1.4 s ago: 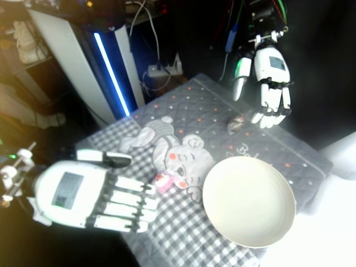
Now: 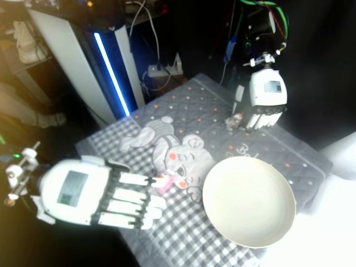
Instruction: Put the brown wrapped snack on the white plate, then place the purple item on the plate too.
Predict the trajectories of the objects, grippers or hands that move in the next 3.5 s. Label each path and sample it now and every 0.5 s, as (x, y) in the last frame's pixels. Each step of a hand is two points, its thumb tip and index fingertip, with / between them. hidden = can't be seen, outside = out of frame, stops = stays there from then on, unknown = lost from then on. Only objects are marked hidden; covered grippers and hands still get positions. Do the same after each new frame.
brown wrapped snack: (234, 121) (242, 147) (236, 197) (228, 202) stops
left robot hand: (130, 169)/(166, 182) (132, 169)/(166, 184) (137, 166)/(171, 176) (143, 167)/(179, 176) (155, 173)/(189, 175) (163, 179)/(182, 183) (157, 187)/(174, 191) (246, 173)/(268, 169)
right robot hand: (233, 114)/(247, 129) (241, 133)/(258, 155) (234, 151)/(269, 185) (225, 121)/(260, 153) (224, 108)/(261, 133) (225, 100)/(264, 125) (224, 95)/(261, 118) (224, 95)/(263, 118)

